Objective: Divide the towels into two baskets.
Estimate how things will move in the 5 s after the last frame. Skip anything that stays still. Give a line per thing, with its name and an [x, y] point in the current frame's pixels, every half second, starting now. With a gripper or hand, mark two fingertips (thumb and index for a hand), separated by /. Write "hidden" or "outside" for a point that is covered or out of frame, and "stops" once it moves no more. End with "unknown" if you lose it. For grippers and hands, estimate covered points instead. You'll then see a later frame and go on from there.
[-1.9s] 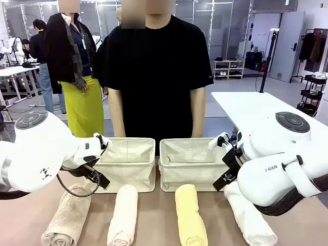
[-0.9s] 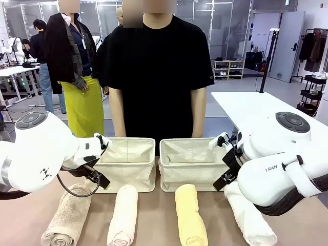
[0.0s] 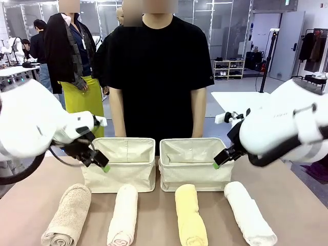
human hand on the right: outside outside outside outside outside outside [197, 121]/[200, 126] [197, 125]/[200, 132] [196, 129]/[200, 138] [195, 132]/[199, 144] [193, 133]/[198, 144]
robot's left gripper: [107, 170]/[91, 164] [67, 137]/[63, 151] outside outside outside outside stops
robot's right gripper: [233, 159]/[215, 166] [251, 143]/[245, 131] [325, 149]/outside outside outside outside outside outside outside outside outside

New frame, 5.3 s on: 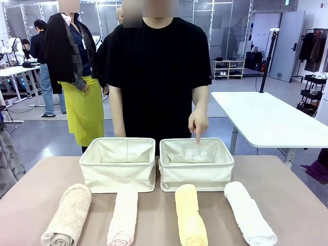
rolled white towel: [250, 214] [250, 214] [250, 214] [250, 214] [250, 214] [250, 214] [251, 215] [251, 209] [259, 188] [252, 168] [234, 150]
human hand on the right: [192, 133]/[198, 143] [189, 131]/[195, 142] [188, 131]/[193, 142] [186, 130]/[192, 142] stops
robot's right gripper: outside [298, 172]/[278, 161] [272, 180]/[249, 175] [258, 190]/[235, 190] [258, 199]/[234, 201] [255, 207]/[232, 211] [247, 211]/[235, 213] [246, 207]/[236, 209] [252, 180]/[243, 183] [254, 173]/[244, 175] [247, 162]/[239, 167]

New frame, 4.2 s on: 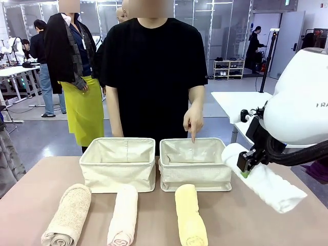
rolled white towel: [262, 178] [245, 161] [227, 143] [209, 137] [193, 140] [194, 147] [192, 152] [189, 161] stops
human hand on the right: [187, 131]/[193, 142] [186, 130]/[192, 142] [185, 129]/[191, 142] [182, 129]/[188, 141] [179, 130]/[186, 141] outside outside outside outside outside outside
robot's right gripper: [254, 172]/[244, 175] [254, 173]/[244, 176] [232, 145]/[227, 152] [198, 132]/[199, 138] [188, 140]/[189, 146] [189, 145]/[190, 153] [189, 138]/[191, 150] [189, 137]/[192, 150] [189, 137]/[191, 150] [189, 136]/[191, 149] [201, 134]/[200, 146]

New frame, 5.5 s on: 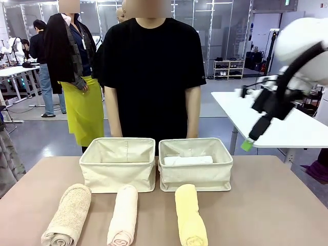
human hand on the right: outside outside outside outside [186, 119]/[190, 120] [194, 127]/[200, 134] [199, 130]/[205, 142] [197, 129]/[202, 141] [194, 128]/[200, 140] [190, 127]/[197, 139] [189, 127]/[195, 139]
robot's right gripper: [250, 146]/[245, 149] [319, 165]/[318, 153] outside outside outside outside outside outside outside [269, 175]/[250, 167] [228, 189]/[202, 187]

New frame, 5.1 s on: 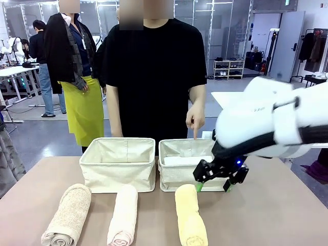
rolled yellow towel: [191, 217] [191, 217] [191, 217] [190, 218] [190, 218] [191, 215] [199, 193] [202, 183] [205, 173] [201, 153] [196, 143]
robot's right gripper: [223, 192]/[198, 191] [211, 203]/[185, 203] [205, 213]/[178, 212] [202, 218]/[175, 217] [194, 221]/[178, 220] [193, 217]/[181, 217] [200, 192]/[189, 194] [206, 174]/[202, 180] [206, 172]/[202, 178] [204, 156]/[203, 163] [195, 142]/[197, 148]

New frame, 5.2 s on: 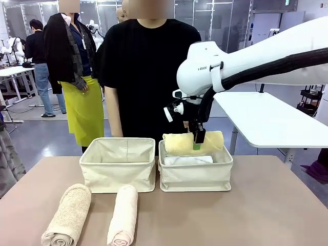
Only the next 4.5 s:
rolled yellow towel: [193, 143] [192, 151] [192, 153] hidden hidden hidden hidden hidden hidden hidden
human hand on the right: [186, 127]/[191, 139] outside outside [184, 135]/[188, 140] outside outside outside outside outside outside
robot's right gripper: [194, 144]/[196, 149] [193, 152]/[195, 158] [192, 151]/[195, 160] [191, 146]/[195, 157] [191, 147]/[195, 158] [191, 146]/[194, 157] [194, 141]/[196, 152] [231, 156]/[231, 164] [296, 171]/[303, 165] outside

